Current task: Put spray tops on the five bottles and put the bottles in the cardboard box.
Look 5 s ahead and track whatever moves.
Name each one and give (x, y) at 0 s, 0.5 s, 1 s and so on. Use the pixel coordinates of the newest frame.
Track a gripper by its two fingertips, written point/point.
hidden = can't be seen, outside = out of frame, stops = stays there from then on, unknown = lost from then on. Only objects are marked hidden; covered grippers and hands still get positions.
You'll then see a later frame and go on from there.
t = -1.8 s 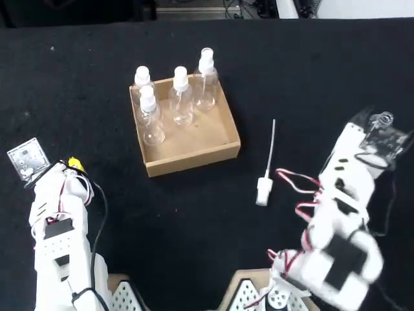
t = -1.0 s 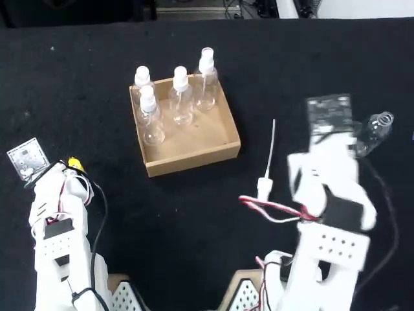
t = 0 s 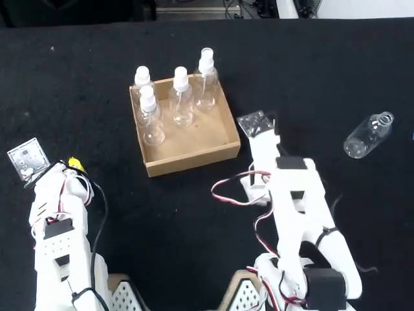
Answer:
white spray top with tube: (267, 172) (267, 172) (294, 183) (322, 194) (338, 202) (338, 206) (338, 211) (350, 222) (360, 235) (362, 246) (361, 248)
right gripper: (257, 190)/(280, 183) (257, 194)/(274, 190) (284, 202)/(300, 202) (311, 209)/(325, 213) (327, 217)/(340, 222) (327, 225)/(341, 229) (327, 233)/(342, 236) (330, 229)/(337, 238) (332, 226)/(335, 240) (335, 229)/(338, 243) (337, 232)/(334, 245)

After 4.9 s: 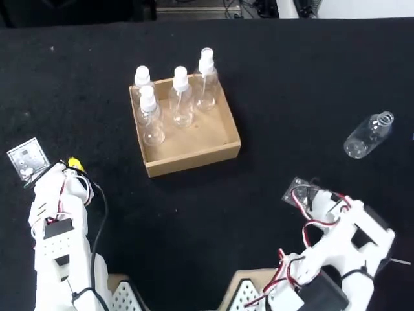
white spray top with tube: (362, 247) (359, 253) (356, 259) (354, 264) hidden hidden hidden hidden hidden hidden (402, 100)
right gripper: (338, 231)/(334, 246) (335, 235)/(337, 243) (332, 240)/(340, 240) (330, 244)/(343, 236) outside outside outside outside outside outside (405, 80)/(413, 101)

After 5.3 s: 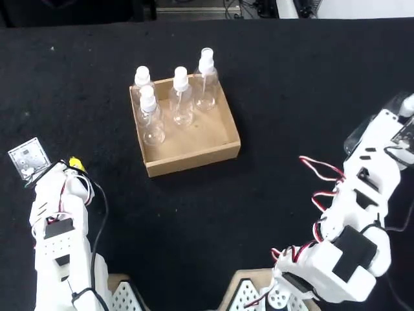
white spray top with tube: (400, 112) (393, 121) (393, 121) (389, 121) (388, 120) (388, 119) (377, 107) (359, 89) (279, 77) (236, 86) (220, 95)
clear plastic bottle: (369, 135) (369, 135) (369, 135) (367, 136) (365, 136) (363, 136) (353, 126) (337, 109) (265, 103) (229, 111) (217, 117)
right gripper: (402, 93)/(413, 113) (399, 102)/(412, 121) (402, 101)/(413, 121) (380, 101)/(413, 127) (372, 109)/(400, 132) (364, 117)/(388, 136) (350, 111)/(374, 128) (332, 96)/(360, 111) (256, 94)/(285, 100) (215, 103)/(246, 105) (203, 113)/(233, 111)

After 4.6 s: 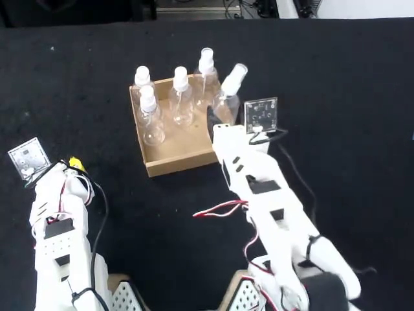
white spray top with tube: (230, 89) (217, 97) (211, 102) (217, 103) (223, 107) stops
clear plastic bottle: (224, 113) (215, 118) (210, 121) (214, 123) (221, 127) stops
left gripper: (67, 162)/(72, 158) (67, 162)/(72, 158) (67, 162)/(72, 158) (67, 162)/(72, 158) (67, 162)/(72, 158) (67, 162)/(72, 158) (63, 164)/(67, 160) (71, 165)/(76, 162) (70, 161)/(77, 158) (72, 178)/(78, 176) (75, 197)/(80, 195)
right gripper: (210, 106)/(241, 107) (201, 115)/(231, 113) (198, 120)/(228, 115) (201, 121)/(235, 114) (206, 126)/(242, 115) (212, 124)/(248, 113) (239, 130)/(268, 124) (269, 160)/(293, 157) (284, 200)/(298, 198) (287, 209)/(298, 208) (288, 210)/(297, 209)

